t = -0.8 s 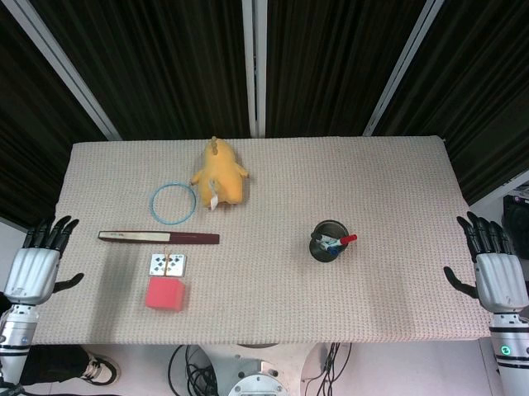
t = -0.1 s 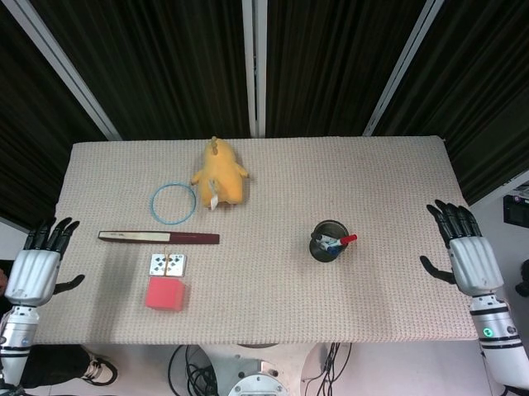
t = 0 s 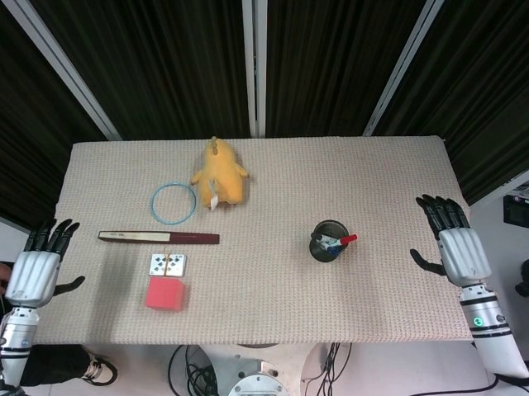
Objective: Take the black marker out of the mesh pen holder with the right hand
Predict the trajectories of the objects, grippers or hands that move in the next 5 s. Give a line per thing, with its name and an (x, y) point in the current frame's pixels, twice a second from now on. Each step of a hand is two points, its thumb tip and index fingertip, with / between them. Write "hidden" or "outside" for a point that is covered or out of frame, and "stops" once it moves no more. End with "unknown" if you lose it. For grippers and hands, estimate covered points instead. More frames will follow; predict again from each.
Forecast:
black marker: (326, 239) (326, 239) (326, 239) (326, 239) (326, 239) (326, 239) (326, 239) (326, 239) (325, 235) (333, 223) (359, 213)
left hand: (84, 277)/(79, 223) (83, 282)/(79, 228) (81, 282)/(76, 227) (78, 281)/(72, 227) (75, 280)/(68, 226) (74, 280)/(67, 226) (75, 280)/(67, 226) stops
right hand: (412, 250)/(417, 198) (349, 233)/(345, 191) (330, 235)/(326, 207) (315, 236)/(312, 220) (314, 236)/(314, 228) (314, 237)/(314, 232) (315, 237)/(315, 233) (315, 236)/(316, 232) (316, 233)/(316, 228) (334, 233)/(327, 214) (355, 217)/(353, 206)

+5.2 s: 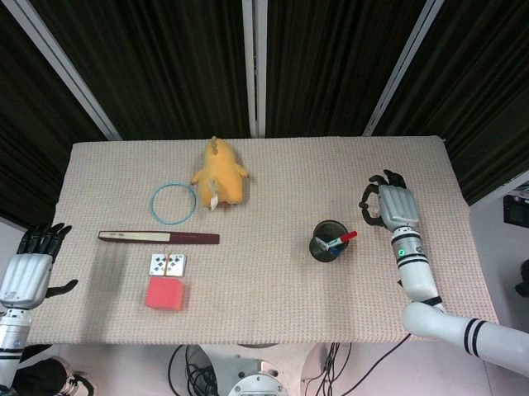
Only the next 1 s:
black marker: (369, 209) (339, 218) (339, 219)
right hand: (364, 210)/(363, 203) (336, 219)/(336, 172) (421, 239)/(436, 189)

